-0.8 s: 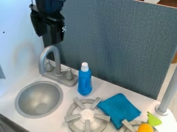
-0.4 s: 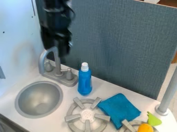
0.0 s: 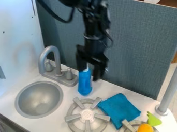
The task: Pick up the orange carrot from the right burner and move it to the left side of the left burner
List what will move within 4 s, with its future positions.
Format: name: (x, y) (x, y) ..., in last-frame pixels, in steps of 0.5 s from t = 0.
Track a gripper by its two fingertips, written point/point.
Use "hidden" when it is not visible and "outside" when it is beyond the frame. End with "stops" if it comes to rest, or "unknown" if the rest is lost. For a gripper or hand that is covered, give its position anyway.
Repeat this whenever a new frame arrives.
orange toy carrot: (145, 130) (145, 130) (145, 130) (145, 130) (145, 131) (117, 118) (84, 102) (75, 110) (73, 113)
black robot gripper: (81, 71)/(95, 80) (110, 98)/(126, 110) (127, 116)/(145, 126) (134, 127)/(153, 131) (134, 131)/(149, 131) (110, 114)/(123, 118) (79, 94)/(91, 101) (71, 104)/(82, 110) (69, 109)/(81, 116)

